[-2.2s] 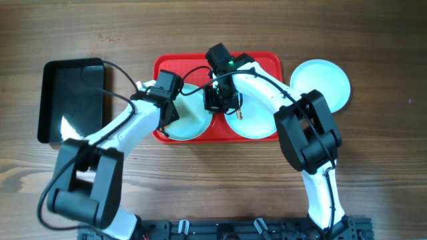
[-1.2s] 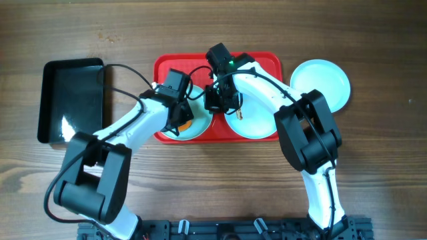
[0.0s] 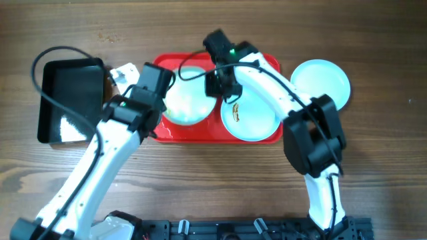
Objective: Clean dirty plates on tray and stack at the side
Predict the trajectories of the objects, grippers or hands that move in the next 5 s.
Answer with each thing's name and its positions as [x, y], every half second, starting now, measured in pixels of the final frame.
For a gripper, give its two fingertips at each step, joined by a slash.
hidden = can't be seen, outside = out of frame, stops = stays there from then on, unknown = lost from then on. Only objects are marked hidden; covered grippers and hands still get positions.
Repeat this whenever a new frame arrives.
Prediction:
light blue plate: [188, 95] [213, 63] [215, 53] [246, 53] [277, 53] [303, 64] [311, 76] [314, 82] stops
robot's left gripper: [139, 102]/[139, 102] [149, 110]/[149, 110] [151, 112]/[151, 112] [151, 112]/[151, 112] [151, 114]/[151, 113] [151, 114]/[151, 114] [151, 114]/[151, 114] [151, 114]/[151, 114] [153, 112]/[153, 112] [160, 110]/[160, 110] [162, 114]/[162, 114]
robot's right gripper: [216, 94]/[216, 94] [245, 58]/[245, 58] [247, 46]/[247, 46] [241, 51]/[241, 51] [298, 57]/[298, 57] [337, 80]/[337, 80] [339, 95]/[340, 95] [341, 101]/[343, 103] [308, 84]/[331, 102] [257, 100]/[284, 104] [244, 107]/[273, 107]

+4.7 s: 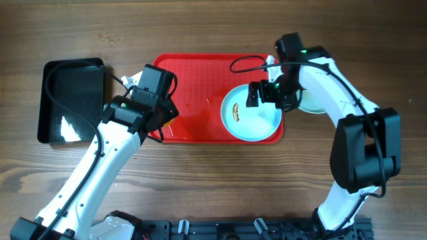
light blue plate: [251, 113] [251, 113] [251, 113] [250, 113] [248, 113] [242, 112] [227, 110] [207, 110] [206, 111] [207, 107] [207, 102]
orange sponge: [165, 115] [167, 117] [168, 117] [168, 117] [169, 117] [169, 117] [174, 112] [183, 103] [189, 108] [193, 106] [196, 102]
robot's left gripper: [161, 110]/[161, 110] [162, 114]/[162, 114] [162, 113]/[162, 113] [164, 114]/[164, 114] [164, 114]/[164, 114] [165, 114]/[165, 114] [166, 111]/[166, 111] [182, 102]/[182, 102] [189, 107]/[189, 107] [192, 108]/[192, 108] [196, 100]/[196, 100]
robot's right gripper: [248, 105]/[275, 107] [246, 104]/[271, 104] [269, 102]/[283, 102] [271, 112]/[284, 112] [269, 114]/[278, 115] [265, 117]/[274, 118] [256, 113]/[256, 113] [233, 110]/[234, 110] [235, 112]/[235, 112] [236, 114]/[237, 114] [236, 106]/[236, 106]

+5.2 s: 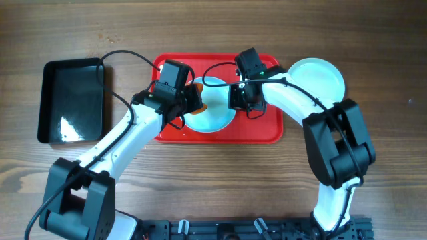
light blue plate: [207, 104] [205, 101] [204, 101] [204, 102] [203, 104] [203, 105] [204, 101] [202, 102] [204, 105] [225, 90] [247, 75]
orange sponge: [197, 99] [196, 100] [205, 104] hidden hidden hidden [197, 99] hidden [141, 83] hidden hidden
robot's left gripper: [196, 99]/[196, 99] [196, 100]/[196, 100] [206, 102]/[206, 102] [193, 102]/[193, 102] [174, 101]/[174, 101] [191, 95]/[191, 95] [198, 97]/[198, 97] [179, 94]/[179, 94] [142, 91]/[142, 91] [161, 96]/[161, 96] [171, 104]/[171, 104]
robot's right gripper: [234, 106]/[234, 106] [231, 104]/[231, 104] [231, 104]/[232, 104] [231, 105]/[231, 105] [229, 108]/[229, 108] [230, 108]/[230, 108] [231, 108]/[231, 108] [230, 108]/[230, 109] [232, 110]/[232, 110] [255, 85]/[256, 85] [270, 60]/[271, 60]

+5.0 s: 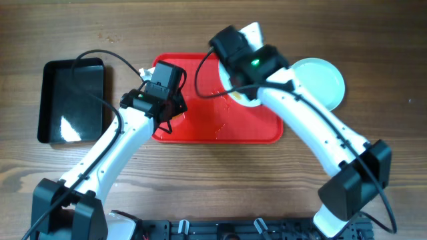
light blue plate: [247, 75] [249, 70] [241, 73] [261, 74] [289, 73] [318, 71] [315, 85] stops
orange sponge: hidden [173, 112] [174, 113] [174, 113] [174, 113] [174, 113] [174, 113] [174, 113] [162, 110] [108, 100] [90, 112]
robot's left gripper: [171, 104]/[171, 104] [170, 110]/[170, 110] [170, 110]/[170, 110] [170, 110]/[170, 110] [169, 111]/[169, 111] [169, 111]/[169, 111] [169, 111]/[169, 111] [170, 110]/[170, 110] [165, 108]/[165, 108] [92, 96]/[92, 96] [64, 117]/[68, 107]
robot's right gripper: [270, 60]/[271, 60] [264, 55]/[264, 54] [256, 63]/[256, 63] [268, 68]/[268, 68] [334, 66]/[334, 66] [346, 86]/[346, 87] [315, 82]/[338, 98] [232, 94]/[257, 97] [207, 102]/[237, 100] [208, 108]/[238, 110] [206, 113]/[235, 115]

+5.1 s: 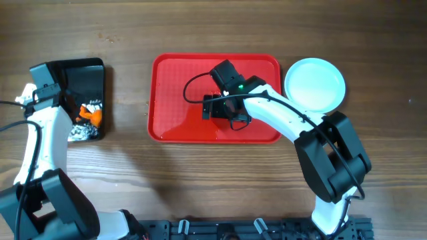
robot's left gripper: [65, 116]/[69, 106] [76, 113]/[86, 84] [93, 116]/[103, 84] stops
robot's right gripper: [205, 114]/[234, 116] [202, 109]/[231, 110] [227, 121]/[262, 123] [229, 137]/[264, 138] [228, 132]/[264, 133] [215, 111]/[248, 103] [232, 118]/[261, 106] [256, 128]/[283, 112] [270, 133]/[297, 116] [280, 129]/[309, 115] [293, 127]/[322, 121]

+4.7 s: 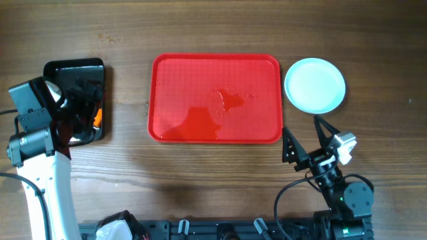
robot's left gripper: [93, 116]/[104, 84] [93, 116]/[104, 84] [93, 116]/[104, 84] [93, 116]/[104, 84] [93, 116]/[104, 84] [93, 116]/[104, 84] [93, 116]/[104, 84] [93, 116]/[104, 84] [84, 124]/[96, 92] [108, 107]/[130, 90] [132, 116]/[160, 119]
robot's right gripper: [285, 127]/[315, 116] [299, 125]/[329, 121] [301, 125]/[335, 120] [300, 126]/[334, 120] [300, 126]/[334, 120] [304, 124]/[340, 120] stops

